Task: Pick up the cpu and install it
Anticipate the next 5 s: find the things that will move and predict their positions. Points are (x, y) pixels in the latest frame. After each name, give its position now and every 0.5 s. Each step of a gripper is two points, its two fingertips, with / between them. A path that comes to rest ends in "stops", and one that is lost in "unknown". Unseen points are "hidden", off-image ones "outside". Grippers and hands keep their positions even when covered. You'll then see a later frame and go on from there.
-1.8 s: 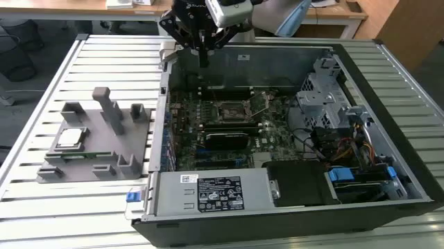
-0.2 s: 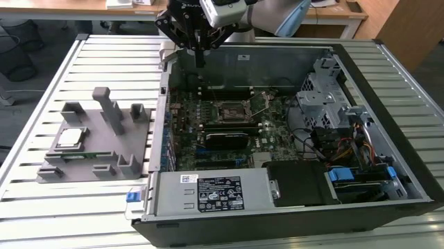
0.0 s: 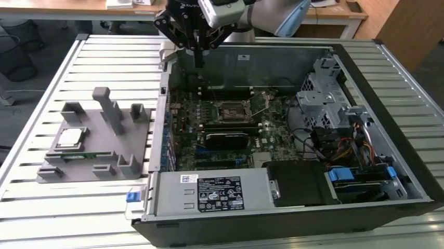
gripper: (200, 69)/(200, 69) (198, 69)/(198, 69) (196, 69)/(195, 69) (193, 69)/(193, 69) (191, 69)/(191, 69) (189, 69)/(188, 69) (187, 69)/(186, 69) (184, 69)/(184, 69) (181, 69)/(181, 69) (178, 69)/(178, 69) (174, 69)/(174, 69)

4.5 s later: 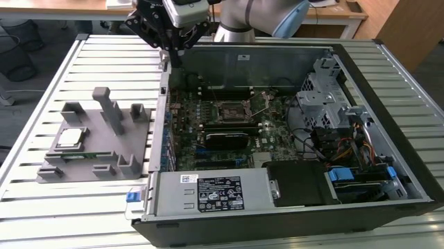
gripper: (178, 69)/(178, 69) (174, 69)/(174, 69) (168, 69)/(168, 69) (161, 69)/(161, 69) (154, 68)/(154, 68) (144, 69)/(144, 68) (132, 69)/(131, 69) (116, 69)/(116, 69) (101, 69)/(101, 69) (91, 70)/(91, 70) (83, 70)/(83, 70)

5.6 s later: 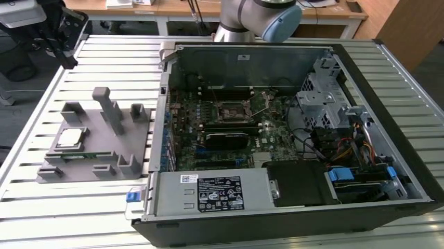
gripper: (74, 70)/(74, 70) (67, 70)/(66, 70) (60, 70)/(60, 70) (53, 70)/(53, 70) (45, 70)/(45, 70) (37, 70)/(37, 70) (35, 72)/(35, 72) (37, 77)/(36, 77) (36, 86)/(36, 86) (42, 92)/(33, 92) (49, 96)/(30, 96)

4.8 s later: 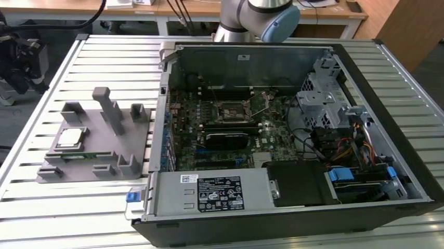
gripper: (46, 95)/(31, 94) (52, 98)/(28, 97) (58, 99)/(24, 98) (61, 102)/(26, 102) (63, 106)/(28, 105) (63, 109)/(29, 108) (64, 112)/(31, 111) (65, 114)/(32, 114) (67, 116)/(34, 117) stops

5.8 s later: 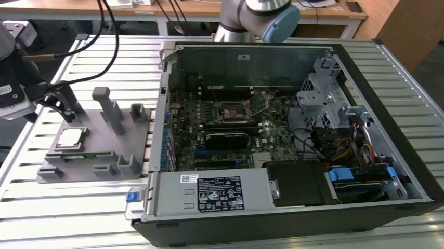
gripper: (72, 122)/(39, 122) (74, 124)/(42, 124) (76, 126)/(44, 126) (78, 127)/(47, 128) (79, 130)/(49, 130) (81, 132)/(51, 133) (83, 133)/(54, 134) (84, 135)/(55, 136) (85, 138)/(57, 138) (84, 139)/(60, 140) (84, 140)/(61, 140)

